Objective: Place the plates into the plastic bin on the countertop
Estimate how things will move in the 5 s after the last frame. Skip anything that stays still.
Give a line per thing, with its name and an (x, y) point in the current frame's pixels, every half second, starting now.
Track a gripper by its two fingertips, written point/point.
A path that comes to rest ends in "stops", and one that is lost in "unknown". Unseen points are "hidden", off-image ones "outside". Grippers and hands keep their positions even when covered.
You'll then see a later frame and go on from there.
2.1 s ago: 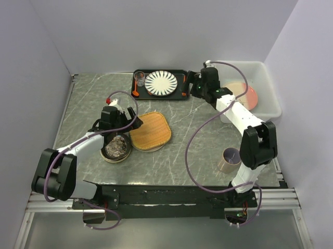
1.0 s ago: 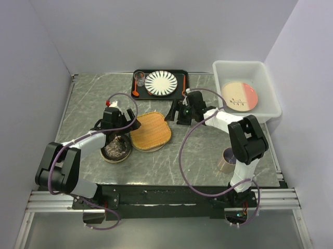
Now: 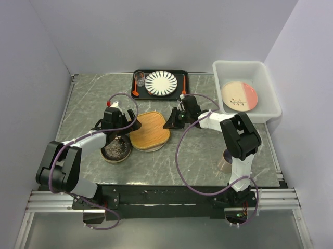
orange woven square plate: (149, 130) (149, 130) (149, 128) (152, 130) (154, 129) (154, 127) (155, 126) (155, 126) (155, 126) (157, 127) (159, 126)
robot's left gripper: (127, 130)/(141, 125) (127, 129)/(141, 124) (127, 128)/(141, 123) (130, 127)/(143, 123) (133, 126)/(145, 122) (140, 129)/(146, 125) (144, 126)/(144, 125) (144, 125)/(145, 125) (144, 125)/(145, 125) (146, 125)/(146, 125) (148, 125)/(148, 124)
robot's right gripper: (164, 127)/(165, 128) (164, 127)/(165, 128) (165, 125)/(166, 125) (169, 127)/(170, 128) (169, 127)/(170, 128) (169, 126)/(170, 127) (167, 126)/(172, 128) (166, 125)/(175, 128) stops

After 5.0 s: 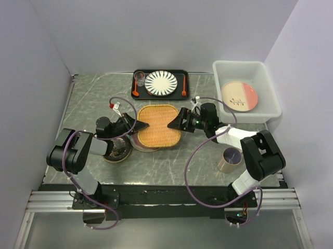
orange woven square plate: (159, 126) (158, 126) (158, 128) (158, 130) (159, 130) (162, 119) (176, 107) (189, 95) (204, 87) (220, 82) (236, 86)
robot's left gripper: (148, 125)/(148, 124) (148, 126)/(148, 126) (146, 125)/(146, 124) (140, 124)/(147, 122) (134, 122)/(143, 119) (129, 122)/(140, 120) (130, 123)/(142, 121) (130, 124)/(142, 122) stops
robot's right gripper: (168, 125)/(177, 128) (168, 127)/(168, 127) (167, 126)/(167, 126) (166, 129)/(167, 129) (167, 129)/(168, 129) (171, 117)/(172, 117) (187, 107)/(187, 107) (198, 97)/(198, 98) (213, 90)/(214, 91) (226, 88)/(227, 89) (241, 92)/(241, 93)

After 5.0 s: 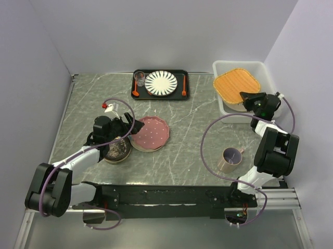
orange woven square plate: (237, 86) (240, 86) (243, 86) (244, 87) (245, 89) (242, 90) (241, 90) (239, 92) (239, 94) (240, 96) (240, 97)
robot's right gripper: (241, 92)/(241, 93) (246, 92)/(246, 93) (247, 93)/(248, 94) (248, 94)/(248, 95) (250, 93)/(250, 94) (244, 95)/(244, 96) (243, 96)/(244, 97) (242, 92)/(245, 99) (246, 92)/(250, 104) (251, 84)/(256, 97) (243, 80)/(250, 92)

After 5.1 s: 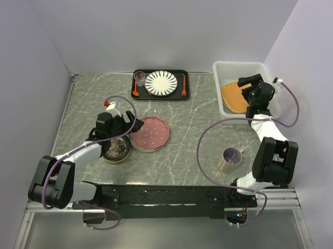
robot's left gripper: (131, 125)/(143, 122) (129, 126)/(142, 123) (129, 128)/(143, 125) (134, 129)/(146, 125) (141, 127)/(141, 127) (142, 127)/(142, 127) (139, 131)/(139, 131) stops
robot's right gripper: (240, 79)/(247, 91) (221, 79)/(231, 88) (200, 90)/(210, 97) (190, 97)/(200, 103) (183, 111)/(193, 117) (180, 118)/(189, 122) (176, 123)/(185, 128) (172, 126)/(180, 130) (166, 133)/(173, 136) (165, 133)/(167, 134) (165, 133)/(167, 134)

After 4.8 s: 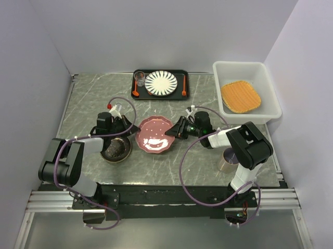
pink polka-dot plate: (155, 134) (156, 136) (157, 135) (157, 134) (167, 123) (184, 108) (197, 92) (214, 86) (230, 82) (239, 82) (241, 84)
robot's left gripper: (140, 129)/(140, 129) (138, 128)/(145, 125) (137, 125)/(146, 122) (135, 124)/(145, 121) (132, 122)/(142, 119) (133, 126)/(143, 122) stops
robot's right gripper: (165, 133)/(167, 134) (166, 134)/(168, 135) (166, 136)/(168, 137) (167, 133)/(169, 134) (178, 120)/(180, 121) (195, 106)/(197, 108) (209, 94)/(210, 96) (225, 88)/(226, 90) (239, 88)/(240, 91) (247, 88)/(248, 91) (249, 89)/(249, 92)

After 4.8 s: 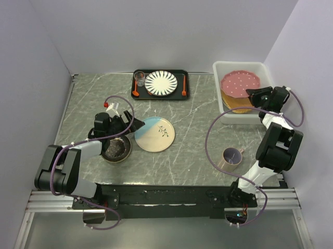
pink polka-dot plate: (240, 84) (242, 85) (241, 90) (242, 92) (241, 96) stops
robot's right gripper: (248, 90)/(248, 93) (249, 91)/(249, 94) (248, 92)/(250, 96) (250, 84)/(254, 95) (244, 93)/(252, 106) (253, 88)/(262, 102) (245, 76)/(255, 90) (216, 79)/(228, 89) (192, 93)/(204, 101) (177, 114)/(189, 121) (169, 126)/(180, 132)

